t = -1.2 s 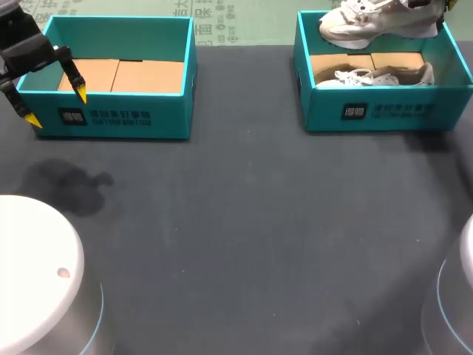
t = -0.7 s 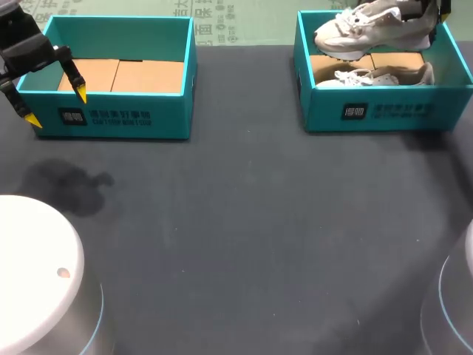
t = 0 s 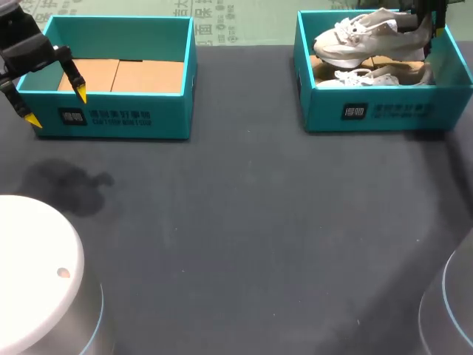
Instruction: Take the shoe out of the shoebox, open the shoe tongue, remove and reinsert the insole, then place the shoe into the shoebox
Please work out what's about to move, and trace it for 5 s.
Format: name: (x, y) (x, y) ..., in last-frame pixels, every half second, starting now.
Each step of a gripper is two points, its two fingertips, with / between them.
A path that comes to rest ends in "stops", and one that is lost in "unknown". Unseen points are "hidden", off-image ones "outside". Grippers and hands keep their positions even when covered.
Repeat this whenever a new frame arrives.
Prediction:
white sneaker: (372, 38) (373, 47) (371, 52) (370, 53) stops
robot's left gripper: (81, 102)/(42, 124) (81, 102)/(42, 124) (81, 102)/(42, 124) (81, 102)/(42, 124) (81, 102)/(42, 124) (81, 102)/(42, 124) (81, 102)/(42, 124) (81, 102)/(42, 124) (57, 77)/(24, 103) (41, 62)/(26, 91) (32, 60)/(39, 88)
robot's right gripper: (429, 35)/(437, 34) (429, 46)/(437, 45) (426, 53)/(433, 52) (421, 59)/(429, 59) (420, 61)/(427, 60) (414, 58)/(430, 57) (407, 43)/(441, 42) (403, 29)/(439, 30) (397, 40)/(436, 42) (395, 46)/(436, 49) (384, 67)/(425, 69)

